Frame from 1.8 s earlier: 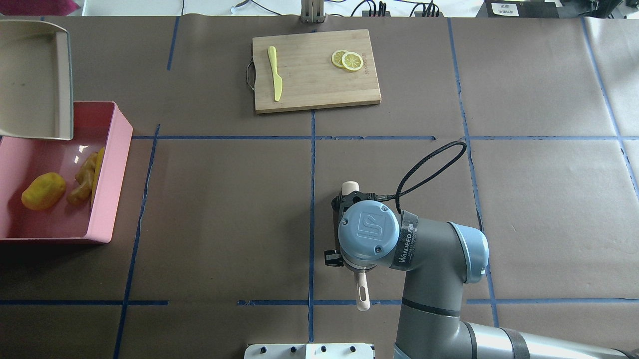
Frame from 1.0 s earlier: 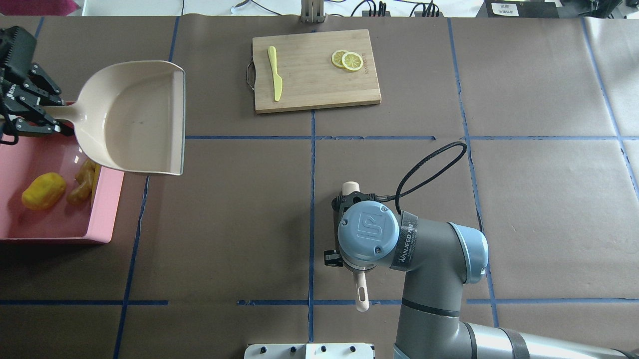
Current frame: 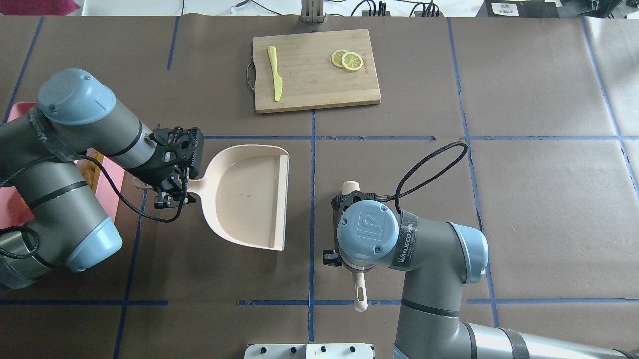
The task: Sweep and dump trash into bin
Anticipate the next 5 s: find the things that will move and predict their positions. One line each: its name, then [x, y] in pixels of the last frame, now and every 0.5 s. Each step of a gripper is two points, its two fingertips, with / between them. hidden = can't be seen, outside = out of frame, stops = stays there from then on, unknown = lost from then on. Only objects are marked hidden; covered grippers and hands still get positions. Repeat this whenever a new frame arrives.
beige dustpan: [235, 193] [254, 209] [258, 210] stops
robot's left gripper: [192, 188]/[190, 201] [216, 203]/[214, 215] [221, 205]/[219, 217] [225, 200]/[223, 219] [226, 186]/[224, 222] [215, 159]/[217, 197] [176, 124]/[184, 160] [110, 96]/[126, 128] outside/[14, 121] outside outside

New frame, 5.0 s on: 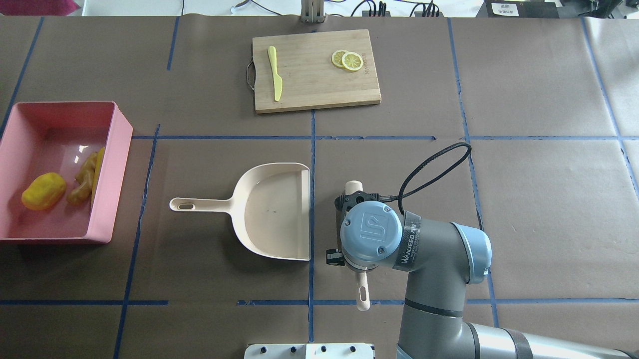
beige hand brush with dark bristles: [356, 238] [361, 230] [390, 218] [463, 201] [543, 183] [601, 192] [620, 203] [617, 212] [610, 219] stops
robot's right gripper: [351, 262]/[362, 262] [351, 257]/[362, 256] [380, 243]/[391, 243] [453, 228]/[464, 227] [535, 211]/[547, 209] [597, 217]/[608, 215] [620, 234]/[632, 233] [618, 236]/[629, 236] [609, 238]/[635, 236] [600, 233]/outside outside

